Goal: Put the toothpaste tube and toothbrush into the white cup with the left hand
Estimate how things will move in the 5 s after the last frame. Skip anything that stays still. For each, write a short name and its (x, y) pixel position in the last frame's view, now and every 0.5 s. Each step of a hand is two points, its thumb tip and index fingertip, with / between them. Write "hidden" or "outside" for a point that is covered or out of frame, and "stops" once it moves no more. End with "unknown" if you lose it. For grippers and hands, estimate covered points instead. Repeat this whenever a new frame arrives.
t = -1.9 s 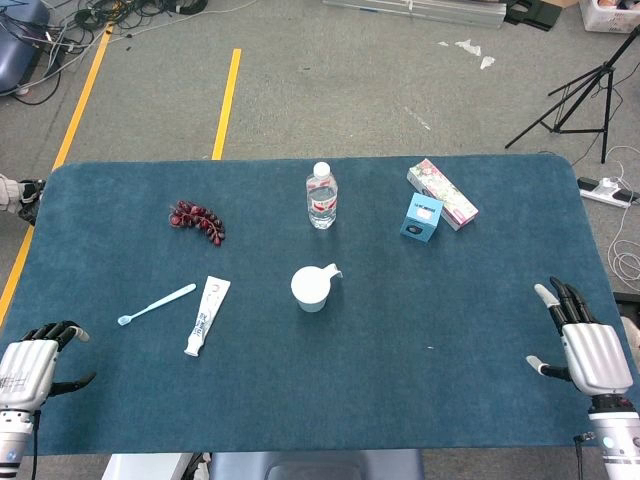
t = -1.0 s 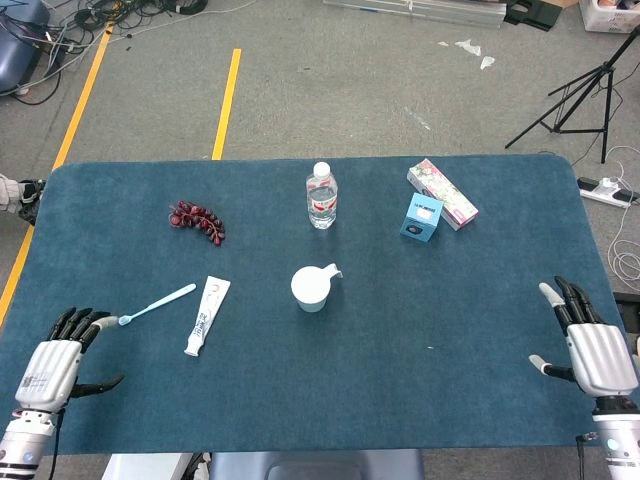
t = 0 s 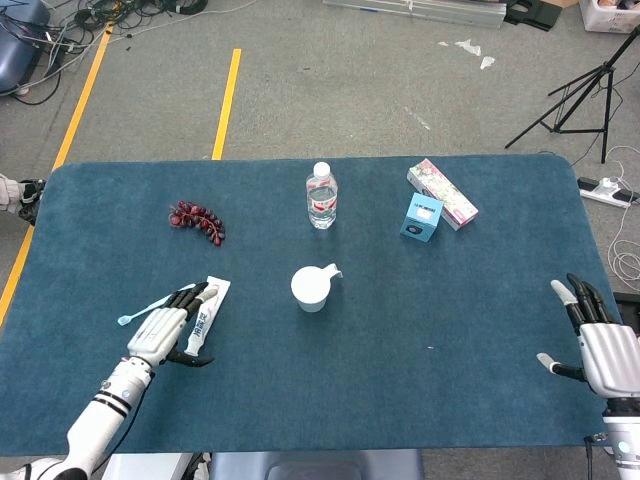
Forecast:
left robot hand: (213, 359)/(216, 291) (224, 359)/(229, 296) (223, 354)/(227, 292) (214, 349)/(220, 289) (203, 346)/(212, 286) (189, 340)/(198, 280) (175, 328)/(179, 269) (179, 329)/(178, 270) (186, 329)/(182, 287) (189, 329)/(184, 301) (184, 319)/(182, 304)

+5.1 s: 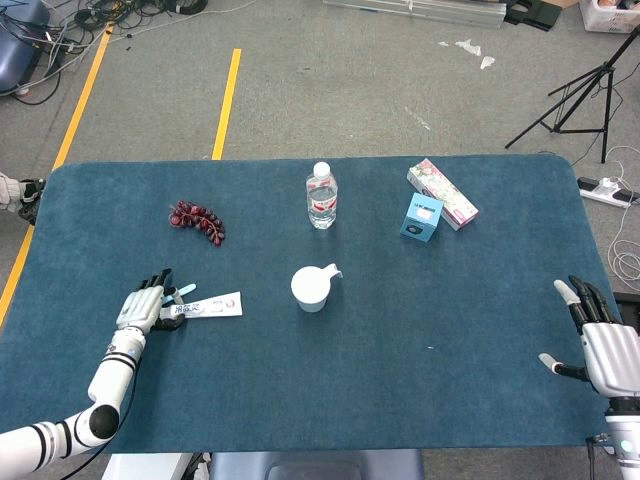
white toothpaste tube: (203, 308) (207, 306) (211, 303) (215, 288) (230, 263) (234, 246) (254, 245) (279, 253) (300, 262) (299, 268) (299, 273)
left robot hand: (183, 316)/(181, 304) (186, 312)/(184, 300) (194, 305)/(194, 292) (211, 289)/(211, 274) (226, 264)/(226, 250) (231, 250)/(231, 233) (249, 247)/(249, 229) (275, 255)/(277, 237) (297, 262)/(299, 245) (297, 269)/(299, 252) (297, 273)/(299, 257)

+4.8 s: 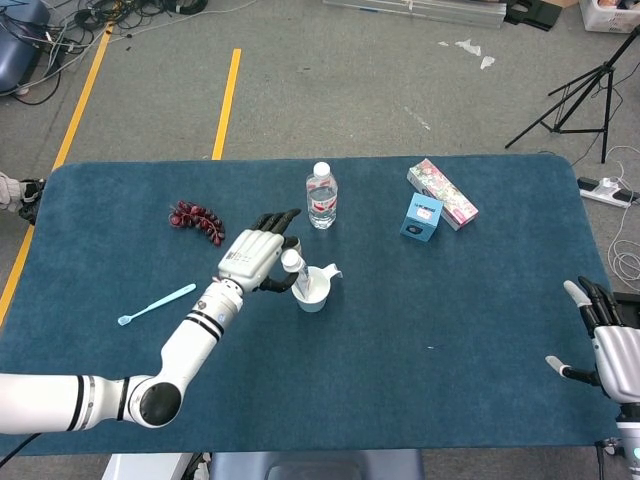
white toothpaste tube: (298, 272) (300, 274) (304, 278) stops
left robot hand: (296, 273)/(298, 256) (299, 274)/(301, 258) (302, 280)/(306, 263) (304, 285)/(310, 266) (301, 287)/(311, 258) (283, 293)/(295, 245) (220, 308)/(226, 254) (189, 311)/(189, 280) (181, 313)/(176, 292) stops

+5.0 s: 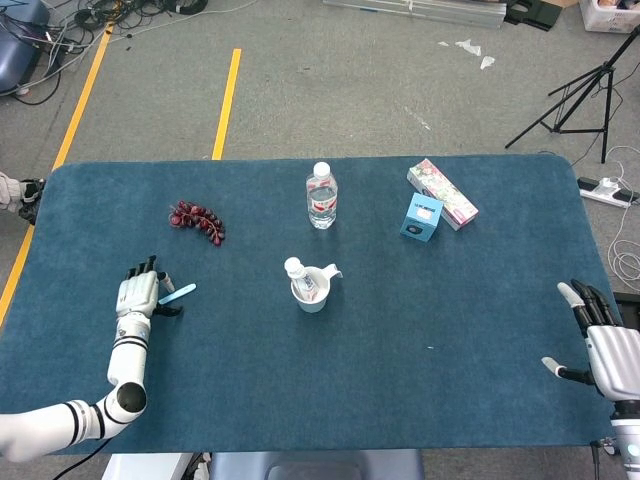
light blue toothbrush: (157, 304) (157, 304) (157, 304) (157, 304) (157, 304) (157, 304) (158, 305) (161, 304) (165, 293) (186, 264) (226, 239)
left robot hand: (181, 308)/(172, 292) (180, 308)/(170, 292) (177, 307)/(171, 293) (175, 306)/(171, 294) (177, 304)/(172, 294) (176, 304)/(171, 294) (174, 304)/(169, 295) (174, 303)/(167, 295) (178, 292)/(172, 282) (203, 257)/(195, 250) (241, 232)/(233, 223)

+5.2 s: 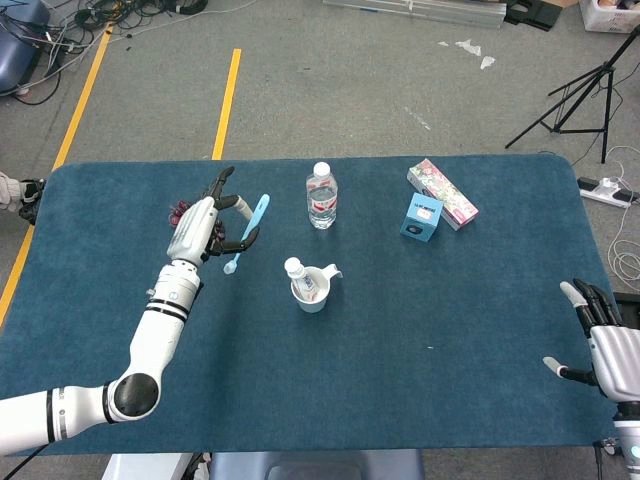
light blue toothbrush: (247, 233) (292, 237) (319, 245) (327, 249) (327, 257) (323, 261) (320, 265) (318, 268) stops
left robot hand: (258, 228)/(251, 217) (298, 233)/(293, 222) (323, 241)/(318, 230) (330, 244)/(325, 234) (330, 250)/(325, 240) (326, 256)/(321, 247) (322, 260)/(317, 251) (320, 263)/(315, 254) (319, 267)/(314, 257) (318, 269)/(316, 258) (313, 266)/(324, 243)

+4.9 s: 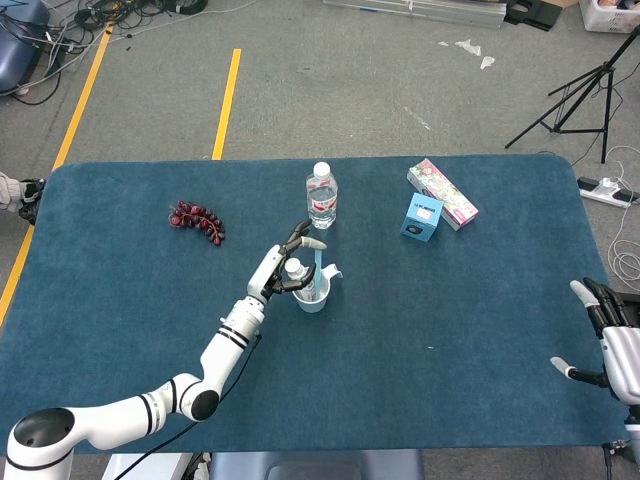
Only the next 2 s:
left robot hand: (314, 266)/(325, 246) (310, 267)/(318, 229) (254, 281)/(259, 234) (180, 311)/(186, 270) (135, 329)/(143, 291)
right robot hand: (552, 359)/(571, 282) (549, 360)/(568, 283) (544, 361)/(559, 285) (540, 362)/(553, 287) (538, 363)/(550, 288)

